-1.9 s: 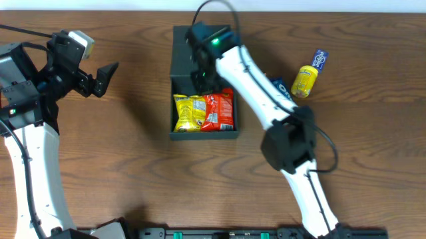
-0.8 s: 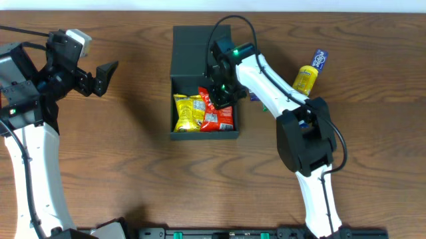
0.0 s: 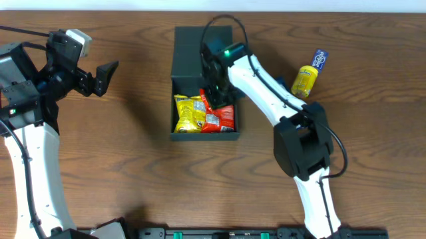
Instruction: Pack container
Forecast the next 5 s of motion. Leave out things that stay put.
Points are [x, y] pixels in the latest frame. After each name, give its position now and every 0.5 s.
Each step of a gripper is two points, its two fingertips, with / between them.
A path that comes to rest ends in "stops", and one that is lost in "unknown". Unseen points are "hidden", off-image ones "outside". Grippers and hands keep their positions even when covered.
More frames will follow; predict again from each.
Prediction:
blue Oreo pack: [288, 104] [288, 104] [288, 104] [288, 104] [288, 104] [286, 96] [265, 65] [217, 81] [206, 93] [202, 99] [203, 99]
right gripper: [214, 108]/[220, 107] [232, 74]/[238, 73] [272, 78]/[292, 72] [274, 91]/[292, 85] [276, 99]/[290, 92] [275, 92]/[287, 85] [254, 65]/[266, 56] [207, 86]/[214, 72] [199, 97]/[203, 84] [197, 99]/[201, 85] [204, 100]/[207, 91]

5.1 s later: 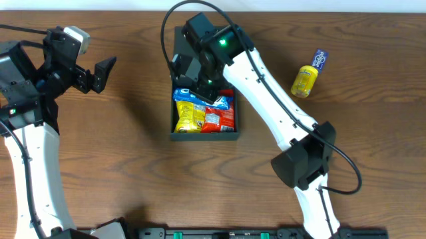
blue Oreo pack: [203, 99] [203, 100] [203, 90] stops
left gripper: [116, 57]/[113, 61] [116, 58]/[113, 62] [116, 58]/[113, 62] [116, 58]/[113, 62] [116, 58]/[113, 62] [116, 58]/[113, 62] [116, 58]/[113, 62] [116, 58]/[113, 62] [120, 60]/[117, 63] [126, 60]/[122, 64] [126, 60]/[122, 64]
right gripper: [206, 102]/[210, 96] [207, 119]/[210, 114] [212, 105]/[216, 101] [212, 104]/[216, 100] [209, 100]/[214, 96] [207, 96]/[212, 92] [206, 99]/[211, 95] [224, 68]/[231, 66] [285, 59]/[306, 64] [285, 66]/[322, 81] [288, 75]/[319, 88]

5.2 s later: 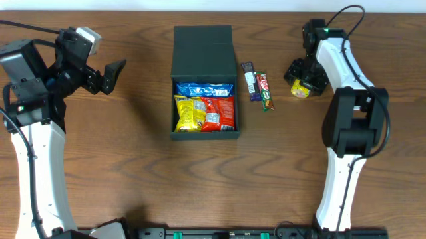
yellow Mentos bottle: [304, 82] [304, 80] [280, 70] [249, 72] [218, 96] [226, 110] [228, 112] stops
left gripper: [126, 60]/[122, 64] [126, 60]/[122, 64] [126, 60]/[122, 64] [126, 61]/[123, 64] [127, 62]/[124, 66] [127, 63]/[124, 66] [127, 64]/[124, 67] [127, 64]/[124, 68] [132, 65]/[129, 69] stops
right gripper: [289, 79]/[317, 92] [293, 80]/[312, 90] [269, 74]/[290, 77] [240, 80]/[261, 76] [210, 105]/[228, 96] [214, 115]/[237, 111] [213, 112]/[241, 108] [217, 99]/[248, 94] [261, 59]/[291, 65] [285, 52]/[314, 61] [301, 42]/[329, 54]

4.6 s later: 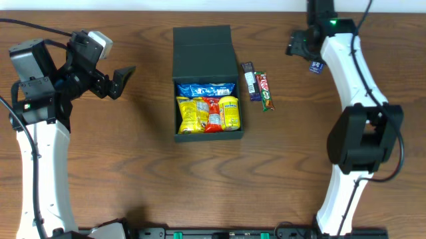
small blue Eclipse pack: [319, 60] [319, 60] [319, 60] [319, 60] [319, 60] [319, 61] [308, 54] [281, 36] [249, 49] [222, 67] [222, 75]
right gripper: [289, 52]/[317, 60] [304, 39]/[331, 52] [308, 47]/[335, 62] [307, 53]/[332, 66] [306, 57]/[330, 70] [308, 59]/[327, 69] [300, 54]/[314, 59] [274, 40]/[289, 40] [245, 55]/[257, 51] [221, 74]/[230, 67] [223, 81]/[229, 72]

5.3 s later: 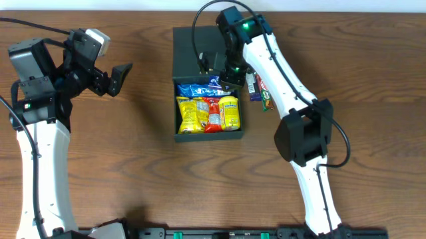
small blue Eclipse pack: [221, 83] [223, 91] stops
red and green KitKat bar: [265, 91] [265, 91] [265, 91] [265, 91] [265, 91] [265, 91] [265, 91] [266, 91] [267, 91] [267, 79] [241, 69]
right gripper: [223, 89]/[227, 78] [224, 94]/[227, 84] [240, 85]/[246, 78] [255, 76]/[266, 71] [258, 85]/[273, 81] [259, 93]/[274, 89] [261, 95]/[274, 92] [262, 96]/[273, 92] [263, 96]/[273, 93] [263, 85]/[272, 83] [239, 75]/[247, 73]

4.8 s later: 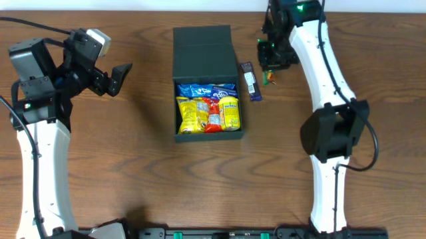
red and green KitKat bar: [266, 62] [211, 81] [189, 103] [183, 111] stops
right gripper: [263, 68]/[272, 67] [209, 86]/[218, 84] [186, 109]/[194, 107] [178, 116]/[188, 115] [178, 115]/[187, 114] [169, 116]/[190, 114] [218, 77]/[241, 78] [242, 71]/[262, 70] [245, 80]/[261, 77] stops

